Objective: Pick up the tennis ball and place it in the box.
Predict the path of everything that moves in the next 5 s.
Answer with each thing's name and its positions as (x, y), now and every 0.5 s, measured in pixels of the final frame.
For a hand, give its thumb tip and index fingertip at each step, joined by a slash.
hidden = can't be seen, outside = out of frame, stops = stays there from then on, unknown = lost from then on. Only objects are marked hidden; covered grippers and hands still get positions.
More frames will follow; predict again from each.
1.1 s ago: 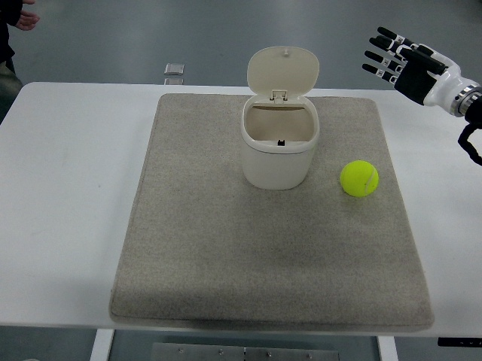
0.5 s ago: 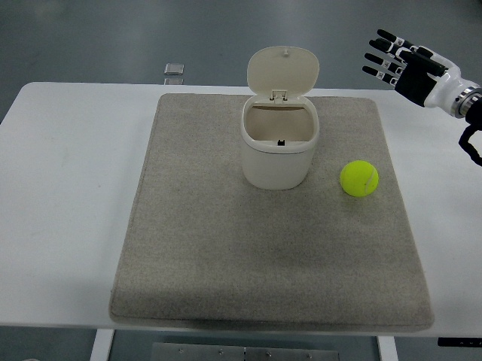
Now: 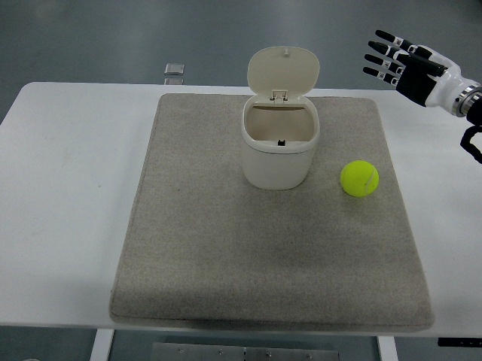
black and white robot hand: (371, 44)/(377, 32) (372, 53)/(376, 36) (377, 58)/(383, 29) (381, 93)/(380, 51) (385, 132)/(371, 86) (383, 169)/(359, 123) (377, 191)/(350, 146) (371, 198)/(344, 154) (366, 199)/(340, 155) (361, 199)/(336, 157) (359, 198)/(337, 167)

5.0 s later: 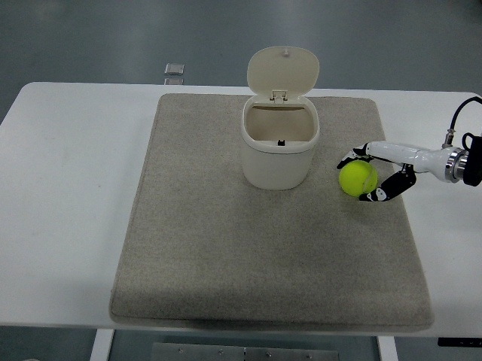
yellow tennis ball: (358, 178) (356, 179) (362, 156) (350, 124) (310, 113) (295, 109) (289, 113) (287, 139) (289, 145) (290, 142) (290, 141)
black and white robot hand: (359, 198)/(337, 167) (356, 198)/(335, 168) (361, 176)/(340, 145) (350, 145)/(326, 112) (310, 135)/(285, 101) (294, 130)/(271, 97) (289, 129)/(267, 91) (292, 139)/(266, 86) (306, 138)/(278, 88) (337, 115)/(319, 68) (354, 89)/(351, 56)

